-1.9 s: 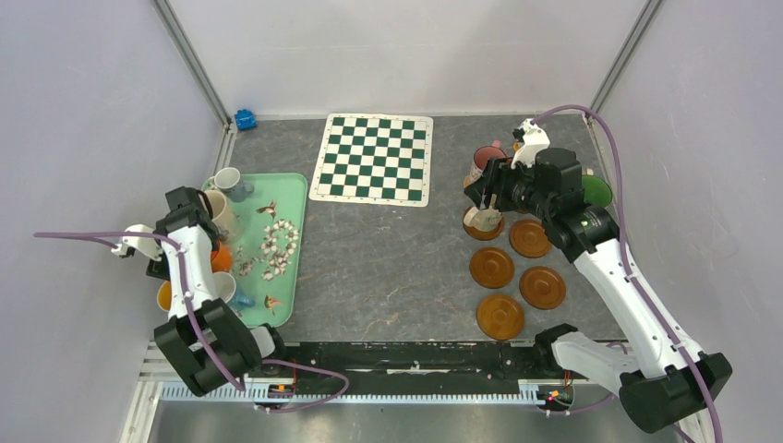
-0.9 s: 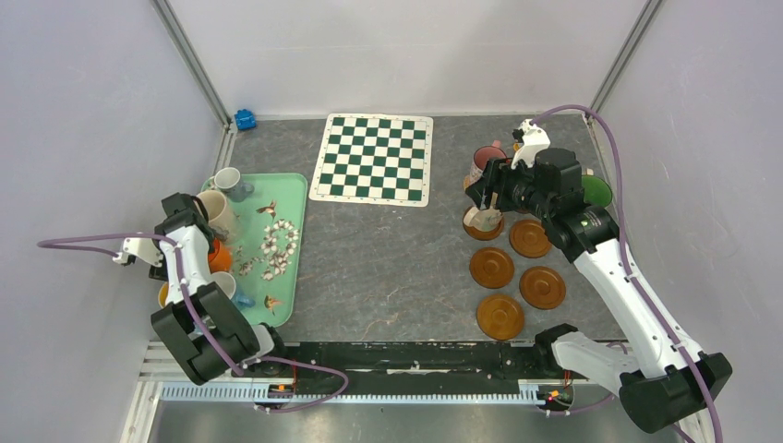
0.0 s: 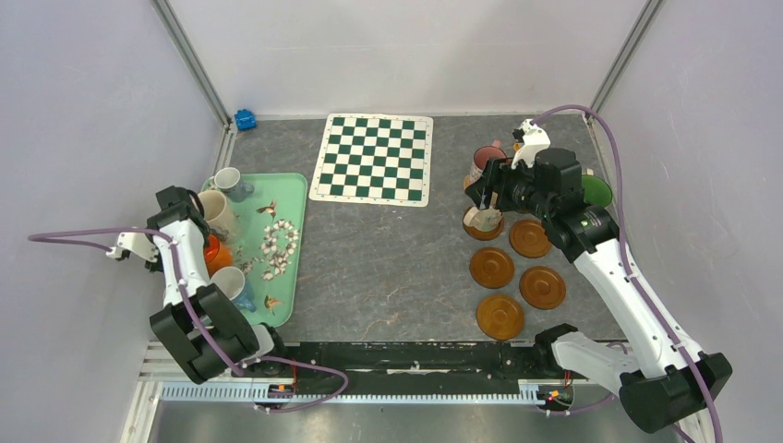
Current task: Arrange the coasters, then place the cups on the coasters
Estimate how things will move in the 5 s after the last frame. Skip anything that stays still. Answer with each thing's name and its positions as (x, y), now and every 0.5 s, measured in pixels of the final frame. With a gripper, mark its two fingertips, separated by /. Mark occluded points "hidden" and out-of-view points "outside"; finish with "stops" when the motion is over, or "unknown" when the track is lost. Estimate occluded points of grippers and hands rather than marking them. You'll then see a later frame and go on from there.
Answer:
blue mug with yellow interior: hidden hidden (182, 243) (237, 226) (311, 231) (377, 258) hidden (399, 267) stops
robot's left gripper: (183, 281)/(183, 280) (176, 265)/(176, 265) (187, 226)/(188, 225) (239, 205)/(239, 204) (321, 218)/(321, 218) (385, 255)/(385, 255) (413, 272)/(414, 274) (410, 251)/(426, 270) (348, 196)/(378, 211) (308, 211)/(339, 216) (298, 230)/(331, 234)
robot's right gripper: (468, 189)/(492, 186) (467, 189)/(492, 186) (469, 188)/(493, 186) (471, 191)/(497, 189) (476, 195)/(502, 193) (481, 200)/(508, 198) (482, 201)/(509, 198) (482, 203)/(507, 200) (461, 224)/(479, 220) (421, 250)/(438, 242) (406, 256)/(420, 248)

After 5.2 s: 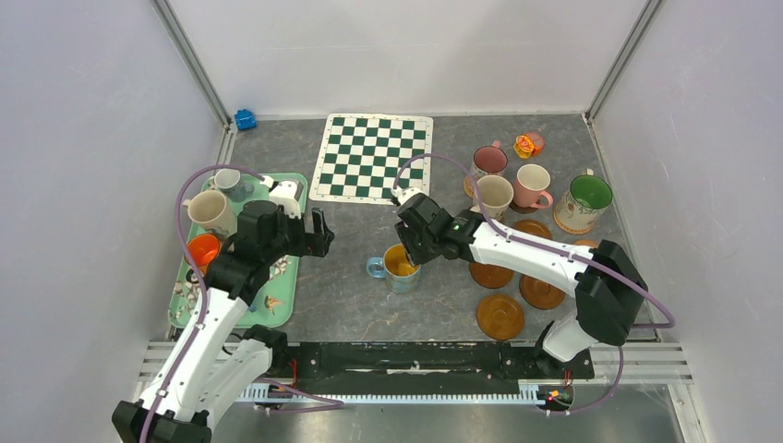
blue mug with yellow interior: (399, 267) (406, 262) (458, 217) (520, 174) (542, 201) (538, 223) stops
robot's left gripper: (299, 230)/(332, 234) (296, 229)/(329, 233) (293, 229)/(327, 233) (292, 230)/(327, 233) (293, 230)/(327, 233) (295, 230)/(329, 235) (294, 230)/(328, 234) (292, 230)/(327, 234) (292, 230)/(327, 234) (288, 230)/(323, 233) (255, 208)/(293, 199)
robot's right gripper: (410, 256)/(418, 252) (425, 246)/(426, 246) (475, 201)/(475, 201) (545, 170)/(546, 170) (579, 196)/(579, 196) (561, 228)/(562, 228) (558, 222)/(559, 222) (557, 223)/(557, 223) (557, 221)/(561, 222) (548, 199)/(565, 203) (467, 207)/(501, 201)

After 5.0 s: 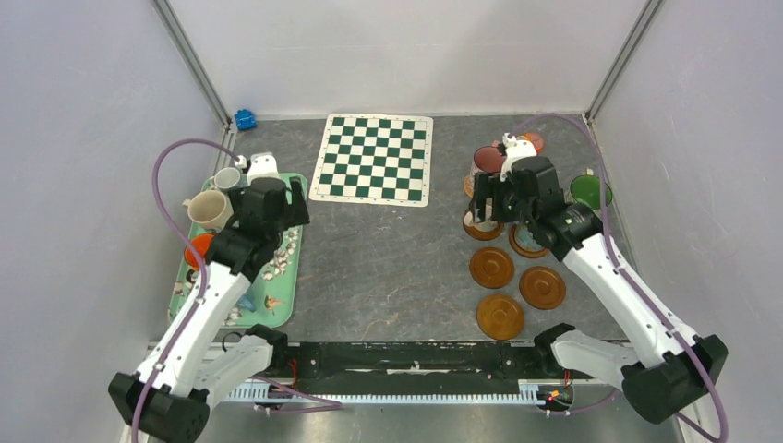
small grey mug with white interior: (232, 185) hidden (232, 185) (232, 185) (241, 185) (260, 160) (326, 214) (372, 253) hidden (407, 275) (407, 275)
robot's left gripper: (257, 211)/(295, 204) (245, 179)/(263, 164) (229, 165)/(253, 152) (231, 174)/(249, 166) (247, 174)/(248, 174) (270, 150)/(270, 150) (351, 217)/(351, 217) (400, 264)/(400, 264) (416, 275)/(422, 281) (406, 240)/(424, 253) (351, 204)/(372, 211)
robot's right gripper: (471, 205)/(504, 200) (455, 214)/(488, 206) (455, 214)/(488, 206) (453, 213)/(487, 205) (454, 213)/(488, 204) (457, 213)/(493, 205) (467, 226)/(504, 218) (472, 236)/(509, 228) (475, 235)/(512, 227) (474, 238)/(501, 231) (451, 253)/(468, 248)

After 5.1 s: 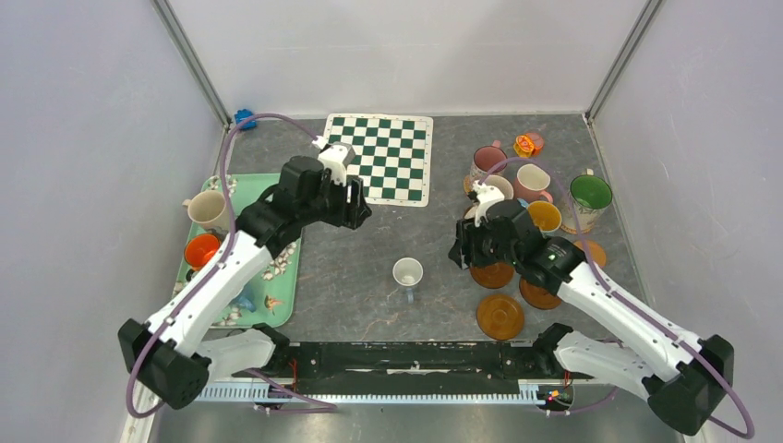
small grey mug with white interior: (407, 275) (408, 275) (410, 276) (414, 261) (447, 214) (511, 173) (546, 198) (580, 224) (603, 241) (600, 243) (594, 247)
robot's left gripper: (349, 205)/(371, 212) (334, 233)/(355, 243) (333, 232)/(355, 242) stops
robot's right gripper: (449, 255)/(466, 249) (420, 271)/(434, 266) (420, 270)/(427, 267) (421, 254)/(421, 254) (451, 205)/(452, 205) (555, 160)/(556, 160) (601, 187)/(601, 188) (620, 236)/(621, 236) (619, 255)/(619, 255) (615, 255)/(615, 255) (609, 258)/(609, 259)

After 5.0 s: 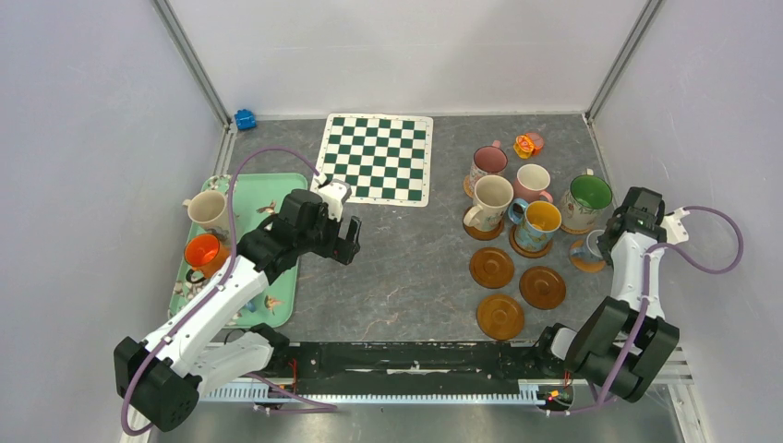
robot's left gripper: (327, 233)/(358, 247) (327, 233)/(358, 247) (327, 233)/(357, 247) (326, 232)/(357, 246) (325, 231)/(356, 245) (314, 226)/(347, 237) (261, 219)/(296, 211) (211, 202)/(240, 187) (203, 199)/(230, 187) (215, 202)/(235, 193) (227, 202)/(230, 201)
robot's right gripper: (609, 258)/(609, 259) (608, 259)/(609, 261) (609, 258)/(610, 260) (610, 253)/(612, 258) (610, 223)/(622, 244) (571, 176)/(592, 194) (467, 188)/(490, 189) (426, 218)/(448, 212) stops

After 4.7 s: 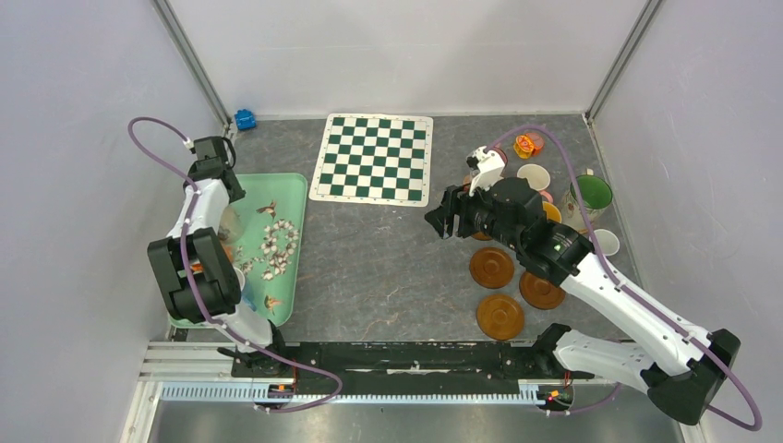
tall beige mug: (217, 217) (228, 212) (259, 202) (326, 226) (383, 260) (399, 268) stops
robot's left gripper: (223, 202)/(233, 198) (229, 205)/(232, 204) (265, 179)/(268, 179) (343, 212)/(345, 214) (402, 270)/(404, 273) (414, 278)/(416, 281) (416, 261)/(431, 276) (343, 194)/(377, 204) (314, 219)/(349, 233) (310, 226)/(344, 241) (311, 227)/(345, 242)
robot's right gripper: (427, 214)/(449, 206) (430, 219)/(453, 210) (436, 217)/(460, 209) (451, 216)/(477, 209) (471, 217)/(498, 213) (475, 217)/(503, 214) (471, 222)/(495, 220) (445, 241)/(464, 239) (414, 259)/(432, 254) (415, 264)/(426, 261) (418, 263)/(422, 263)

